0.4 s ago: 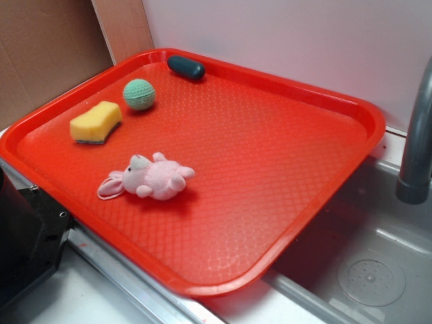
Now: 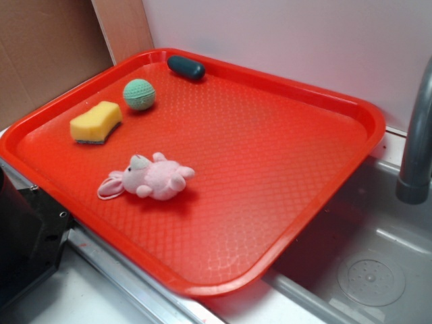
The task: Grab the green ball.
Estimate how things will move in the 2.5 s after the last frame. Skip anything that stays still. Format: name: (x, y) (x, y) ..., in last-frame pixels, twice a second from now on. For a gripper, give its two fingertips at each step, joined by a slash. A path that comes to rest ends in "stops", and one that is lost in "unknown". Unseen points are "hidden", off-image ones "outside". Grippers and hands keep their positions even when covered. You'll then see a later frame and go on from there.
green ball: (139, 95) (139, 95) (139, 95) (139, 95) (146, 95) (150, 94)
robot's right gripper: outside outside/(47, 10) (73, 45)/(112, 56) (91, 66)/(129, 78) (122, 85)/(155, 98) (138, 90)/(158, 97)

